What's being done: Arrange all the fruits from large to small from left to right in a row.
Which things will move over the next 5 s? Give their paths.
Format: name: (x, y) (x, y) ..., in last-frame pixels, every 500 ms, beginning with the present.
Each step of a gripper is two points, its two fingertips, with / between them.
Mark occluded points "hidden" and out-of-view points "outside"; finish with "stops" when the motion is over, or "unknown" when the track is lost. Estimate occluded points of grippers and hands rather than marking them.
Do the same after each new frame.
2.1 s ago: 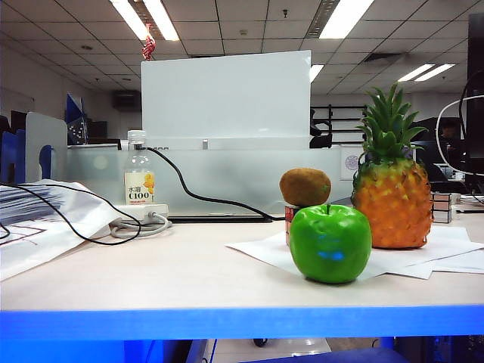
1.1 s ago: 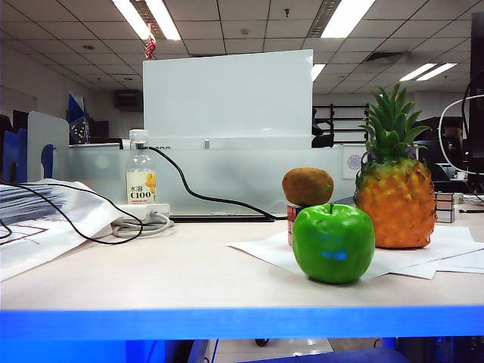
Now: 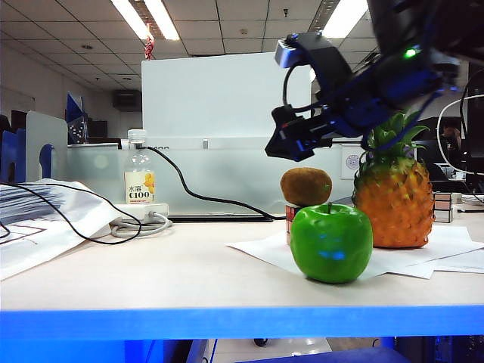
brown kiwi: (306, 187) (306, 187) (307, 187) (328, 185) (432, 171) (450, 247) (459, 250) (470, 250) stops
robot's right gripper: (267, 152)/(308, 138) (271, 191)/(310, 173) (280, 197)/(319, 178) (296, 182)/(319, 171) (413, 120)/(449, 112) (428, 259)/(466, 245) (436, 259)/(475, 246) (426, 191)/outside (393, 79)/(455, 62) (358, 100)/(411, 86) (372, 102)/(427, 87)

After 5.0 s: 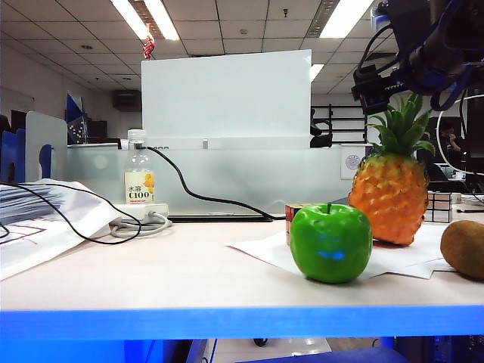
pineapple: (392, 177) (376, 177) (386, 157) (387, 136) (369, 119) (326, 108) (284, 98) (225, 115) (175, 144) (137, 184) (141, 187)
robot's right gripper: (372, 103)/(427, 87) (388, 101)/(390, 100) (383, 89)/(385, 88) (394, 32)/(396, 31) (377, 19)/(379, 18) outside outside (224, 0)/(226, 1) (172, 10)/(174, 12) (142, 49)/(144, 50) (146, 52)/(149, 53)

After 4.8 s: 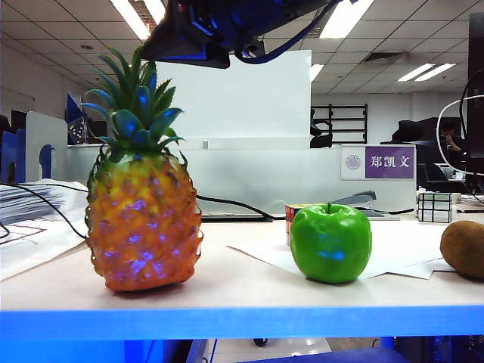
robot's right gripper: (146, 51)/(148, 52) (147, 53)/(149, 55) (136, 51)/(161, 65) (130, 17)/(168, 38) outside outside (387, 28)/(389, 28) (399, 98)/(401, 97) (398, 97)/(401, 97) (402, 96)/(405, 95) outside

